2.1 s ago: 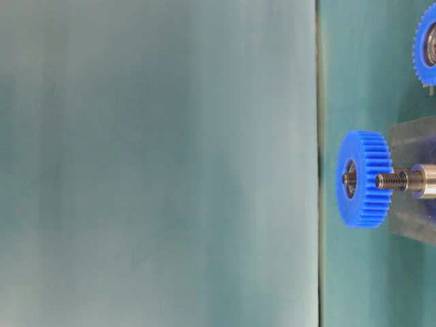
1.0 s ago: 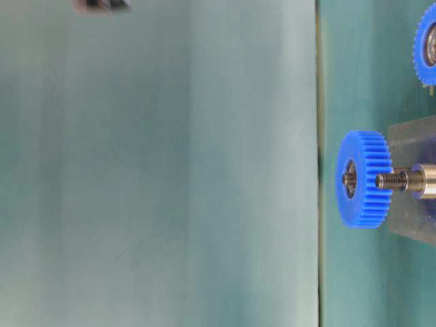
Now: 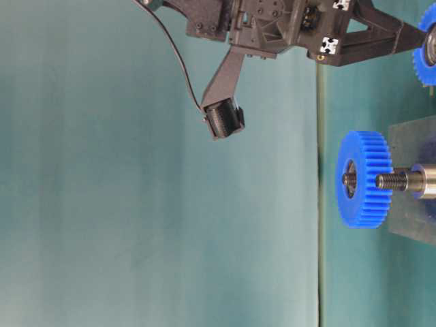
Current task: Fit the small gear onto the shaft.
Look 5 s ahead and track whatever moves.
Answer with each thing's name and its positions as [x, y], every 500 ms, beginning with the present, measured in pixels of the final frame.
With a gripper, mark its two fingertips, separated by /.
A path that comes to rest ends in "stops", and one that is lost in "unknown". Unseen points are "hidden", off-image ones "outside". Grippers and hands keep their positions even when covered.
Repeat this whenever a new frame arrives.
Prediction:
small blue gear: [433, 45] [433, 45] [420, 53] [369, 96] [362, 158] [373, 177] [384, 179] [394, 180] [400, 181] stops
black robot gripper: [426, 40]/[422, 37] [435, 43]/[433, 40] [418, 52]/[415, 48] [355, 95]/[348, 90] [349, 156]/[343, 151] [361, 175]/[353, 166] [370, 177]/[360, 166] [376, 178]/[365, 164] [382, 170]/[373, 156] [385, 152]/[384, 137] [388, 133]/[396, 119]

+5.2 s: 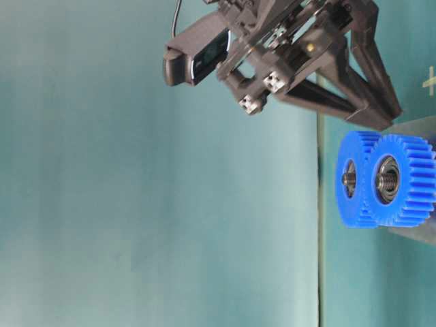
black robot gripper: [390, 126]/[401, 112] [397, 128]/[405, 120] [423, 132]/[430, 122] [403, 133]/[414, 122] [381, 148]/[391, 140] [359, 164]/[368, 157] [360, 210]/[367, 204] [363, 202]/[370, 196] [344, 173]/[352, 168] [274, 78]/[282, 71] outside

